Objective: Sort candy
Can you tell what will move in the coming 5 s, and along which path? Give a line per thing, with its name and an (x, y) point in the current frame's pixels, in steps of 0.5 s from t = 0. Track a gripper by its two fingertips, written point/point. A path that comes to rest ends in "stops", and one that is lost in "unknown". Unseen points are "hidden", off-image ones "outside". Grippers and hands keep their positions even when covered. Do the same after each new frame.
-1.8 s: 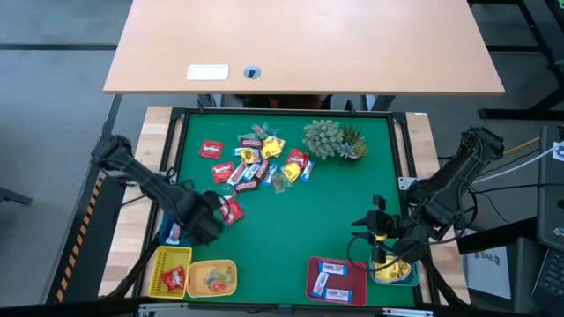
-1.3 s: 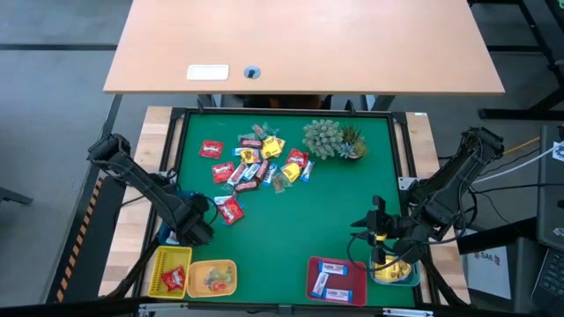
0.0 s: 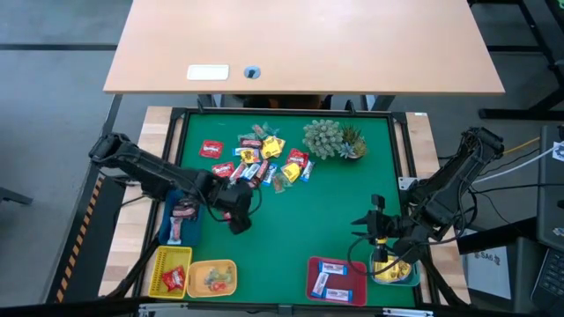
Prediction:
dark brown candy bar: (247, 186) hidden hidden hidden hidden (248, 218) hidden hidden hidden hidden hidden
robot's left gripper: (244, 205)/(248, 215) (255, 177)/(259, 187) (246, 182)/(250, 191) (243, 186)/(245, 192) (250, 193)/(251, 196) (228, 227)/(229, 230) (191, 230)/(191, 234) (177, 235)/(178, 239) (172, 229)/(174, 238) (183, 224)/(186, 234) (219, 213)/(222, 223)
robot's right gripper: (351, 233)/(351, 225) (352, 233)/(352, 225) (352, 233)/(352, 224) (352, 233)/(352, 224) (352, 233)/(352, 224) (352, 233)/(351, 225) (351, 233)/(352, 225) (351, 234)/(351, 226) (350, 234)/(351, 226) (349, 231)/(350, 223) (331, 201)/(332, 193)

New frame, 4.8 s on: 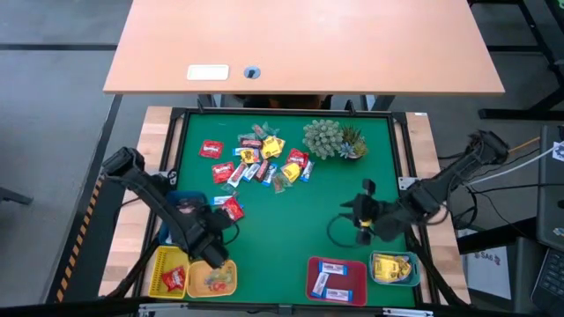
robot's left gripper: (210, 214)/(213, 223) (227, 210)/(229, 219) (232, 204)/(234, 214) (236, 204)/(238, 213) (240, 204)/(242, 213) (240, 204)/(242, 213) (240, 204)/(242, 213) (240, 204)/(243, 213) (241, 207)/(244, 216) (241, 208)/(243, 217) (240, 211)/(242, 221)
robot's right gripper: (339, 214)/(340, 206) (325, 183)/(325, 176) (314, 170)/(314, 157) (313, 175)/(309, 165) (311, 172)/(308, 161) (314, 183)/(311, 172) (314, 184)/(311, 176) (311, 179)/(311, 178) (309, 203)/(308, 200) (320, 254)/(319, 250) (346, 289)/(345, 285)

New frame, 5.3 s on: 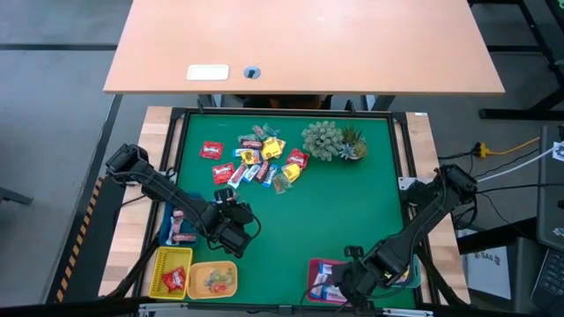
red Skittles packet: hidden hidden hidden hidden hidden hidden hidden hidden (251, 226) (254, 240) (250, 256)
robot's left gripper: (240, 212)/(242, 221) (240, 209)/(245, 223) (239, 210)/(243, 224) (237, 208)/(241, 221) (236, 207)/(241, 219) (237, 209)/(240, 217) (238, 211)/(240, 215) (249, 219)/(249, 220) (260, 229)/(260, 229) (267, 246)/(267, 246) (234, 281)/(234, 281)
robot's right gripper: (348, 293)/(347, 285) (348, 295)/(346, 282) (348, 295)/(346, 282) (348, 295)/(346, 282) (348, 295)/(346, 282) (348, 295)/(346, 282) (348, 295)/(346, 282) (348, 295)/(346, 282) (348, 295)/(346, 282) (341, 289)/(340, 275) (336, 283)/(335, 270)

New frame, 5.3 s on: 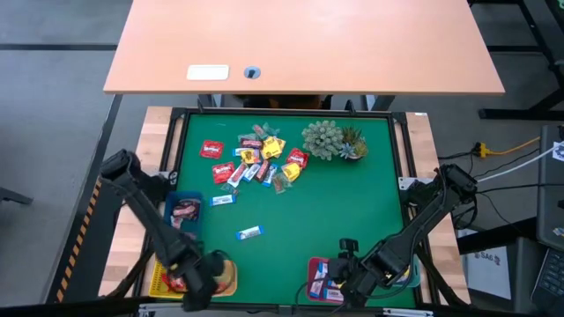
blue and white candy bar: (249, 232) (249, 232) (249, 232) (249, 232) (249, 232) (249, 232) (249, 234) (248, 240) (247, 247) (259, 258) (298, 285)
robot's left gripper: (200, 286)/(200, 286) (172, 289)/(172, 289) (169, 283)/(171, 289) (178, 278)/(182, 288) (183, 275)/(187, 286) (185, 274)/(189, 285) (188, 273)/(191, 283) (188, 274)/(191, 284) (188, 274)/(192, 284) (189, 276)/(193, 286) (203, 271)/(207, 282)
robot's right gripper: (335, 283)/(335, 270) (325, 286)/(324, 272) (285, 275)/(284, 261) (257, 249)/(256, 237) (252, 241)/(250, 225) (255, 240)/(253, 224) (255, 237)/(254, 229) (256, 237)/(255, 230) (253, 247)/(251, 241) (266, 260)/(263, 252) (305, 285)/(301, 277)

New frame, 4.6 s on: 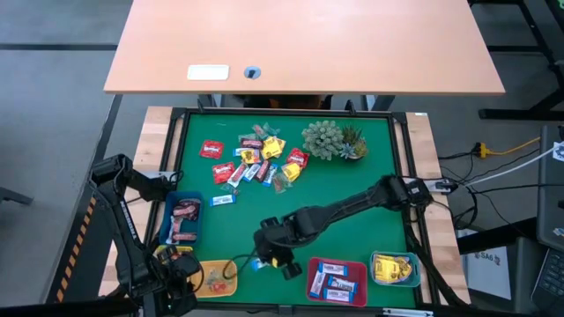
blue and white candy bar: (263, 261) (298, 285) hidden hidden hidden hidden hidden (342, 279) stops
blue and white candy bar: (223, 200) (223, 200) (223, 200) (223, 200) hidden (223, 200) hidden hidden hidden (223, 210) (238, 216)
robot's left gripper: (190, 276)/(194, 286) (211, 266)/(215, 276) (239, 244)/(242, 255) (238, 220)/(242, 230) (231, 201)/(234, 213) (224, 195)/(225, 205) (217, 198)/(218, 207) (221, 198)/(221, 206) (221, 201)/(221, 205) (219, 210)/(220, 214) (229, 220)/(229, 224)
robot's right gripper: (273, 263)/(270, 255) (314, 292)/(310, 284) (346, 300)/(342, 291) (346, 297)/(343, 289) (349, 303)/(342, 284) (352, 304)/(344, 285) (346, 287)/(338, 268) (345, 271)/(339, 251) (356, 241)/(355, 223) (346, 253)/(345, 237) (345, 255)/(343, 238)

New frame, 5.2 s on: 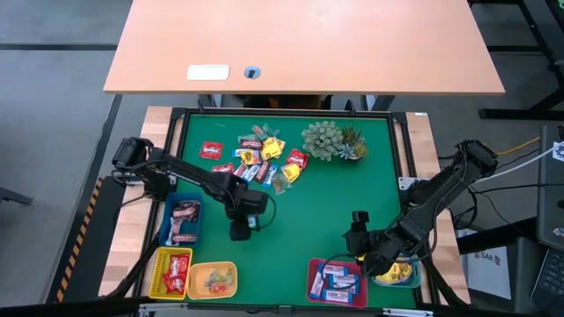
blue and white candy bar: (248, 221) (290, 240) (306, 265) (318, 272) (321, 276) stops
robot's left gripper: (243, 225)/(243, 229) (291, 242)/(291, 248) (307, 265)/(306, 271) (319, 271)/(318, 277) (322, 269)/(319, 282) (319, 246)/(317, 262) (291, 191)/(294, 205) (266, 163)/(274, 173) (260, 163)/(268, 172) (258, 165)/(265, 174) (260, 168)/(263, 172)

